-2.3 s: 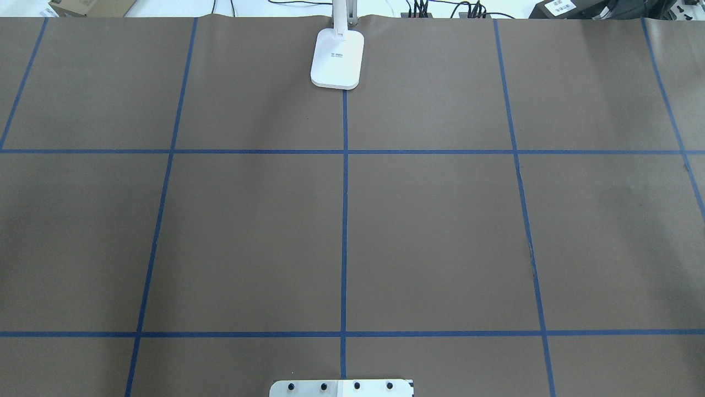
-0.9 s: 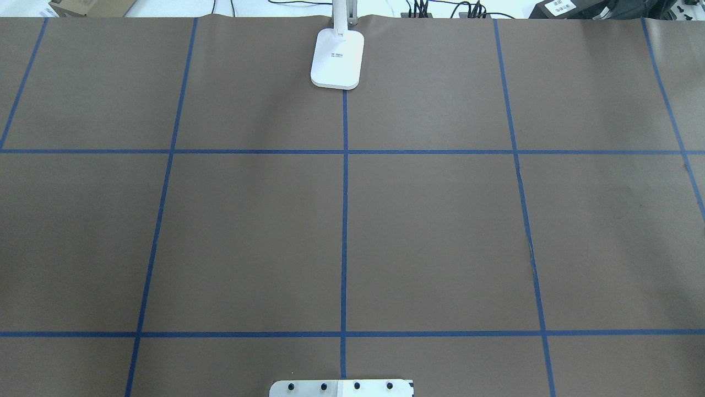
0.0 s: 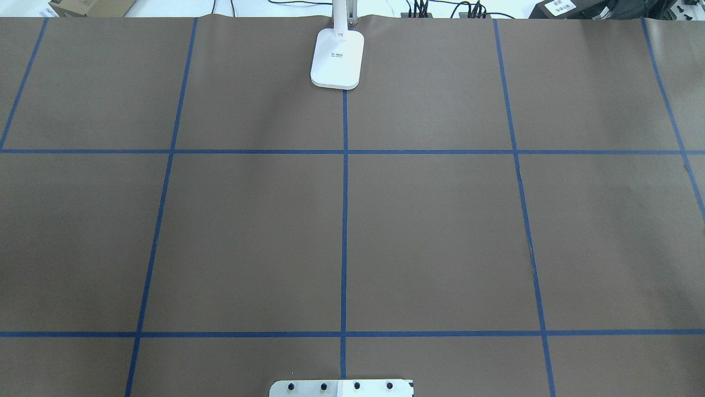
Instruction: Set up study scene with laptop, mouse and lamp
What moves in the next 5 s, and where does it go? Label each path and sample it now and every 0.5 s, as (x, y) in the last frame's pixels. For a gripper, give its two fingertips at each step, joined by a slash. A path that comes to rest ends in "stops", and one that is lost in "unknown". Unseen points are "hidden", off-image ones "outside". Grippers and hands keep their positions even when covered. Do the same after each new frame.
grey laptop: hidden hidden hidden hidden hidden (62, 166) (153, 166) (244, 167) (299, 164) (310, 155) (310, 153)
robot's left gripper: outside outside outside outside outside (13, 50)/(14, 47) (171, 83)/(172, 81) (275, 89)/(275, 87) (313, 79)/(313, 77) (309, 80)/(309, 78) (307, 81)/(307, 79)

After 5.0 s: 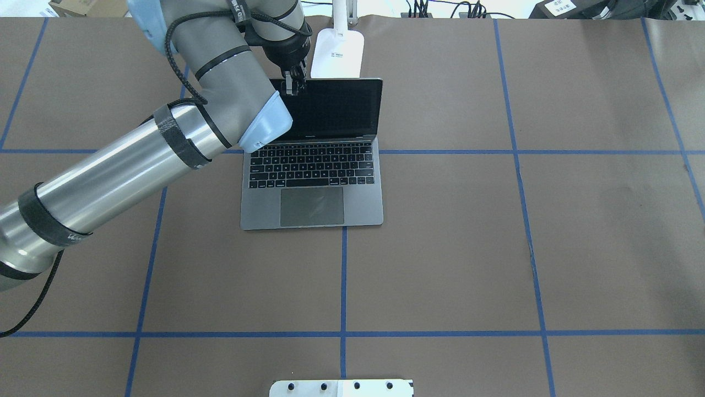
robot's left gripper: (307, 81)/(307, 79) (299, 79)/(302, 61) (245, 92)/(257, 49) (152, 130)/(186, 91) (85, 151)/(134, 128) (69, 139)/(120, 121) (60, 135)/(112, 116) (53, 132)/(106, 113) stops

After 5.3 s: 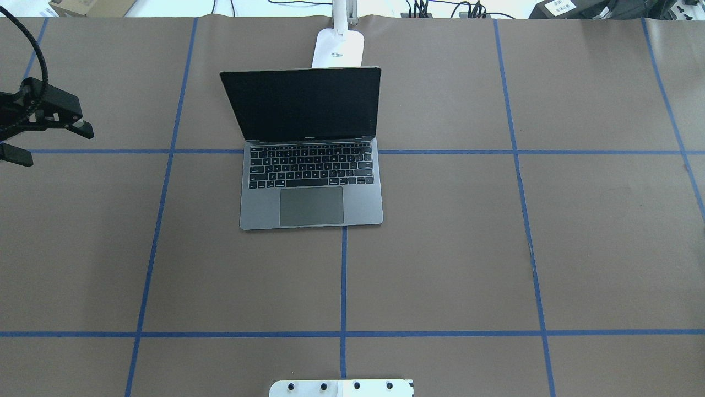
black mouse pad: hidden hidden hidden (664, 253) (569, 223) (500, 207) (472, 192) (453, 186) (448, 191) stops
robot's right gripper: outside outside outside (670, 214)/(670, 214) (545, 185)/(545, 185) (481, 167)/(481, 167) (453, 148)/(453, 148) (433, 135)/(435, 138) (417, 111)/(426, 125) (425, 97)/(434, 115) (473, 112)/(488, 132)

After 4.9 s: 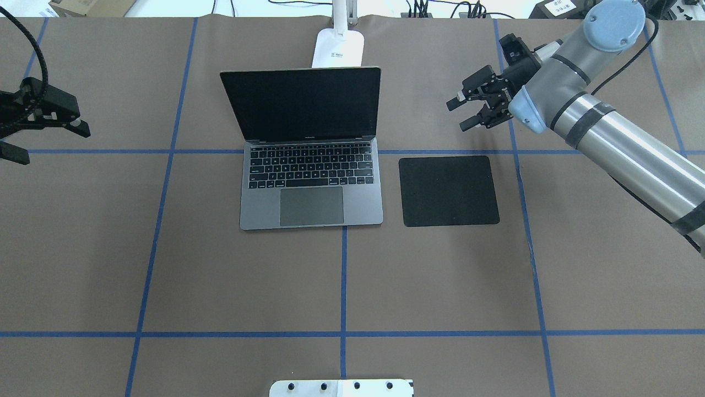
robot's left gripper: (45, 132)/(98, 111) (18, 149)/(74, 139) outside/(44, 169) outside/(14, 201) outside outside outside outside outside outside outside
robot's right gripper: (455, 104)/(467, 124) (525, 129)/(546, 147) (610, 135)/(634, 145) (664, 139)/(690, 137) (675, 130)/(702, 124) stops

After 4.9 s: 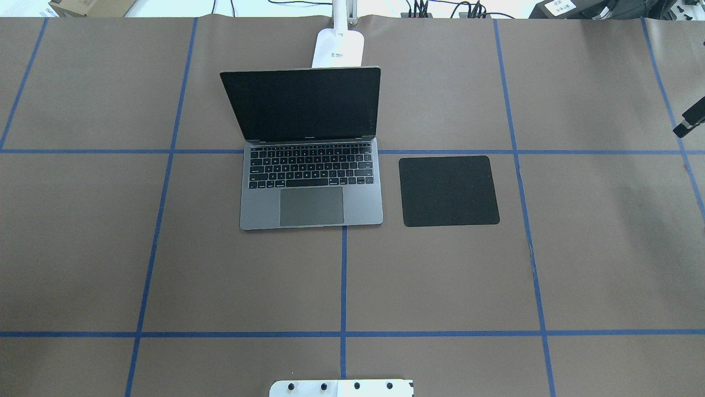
white computer mouse: hidden hidden hidden hidden hidden (72, 387) (146, 341) (255, 279) (352, 228) (443, 183) hidden
robot's left gripper: outside outside outside outside outside (1, 383)/(26, 379) (117, 329)/(143, 323) (255, 243)/(285, 236) (374, 188)/(403, 183) (420, 172)/(448, 170) (425, 173)/(450, 172)
robot's right gripper: (670, 131)/(699, 124) (670, 133)/(699, 126) (669, 133)/(698, 126) (668, 132)/(697, 125) (667, 132)/(697, 124) (665, 133)/(695, 126) (659, 137)/(688, 130) (655, 138)/(685, 132) (653, 139)/(682, 133) (649, 141)/(678, 134) (644, 142)/(672, 135)

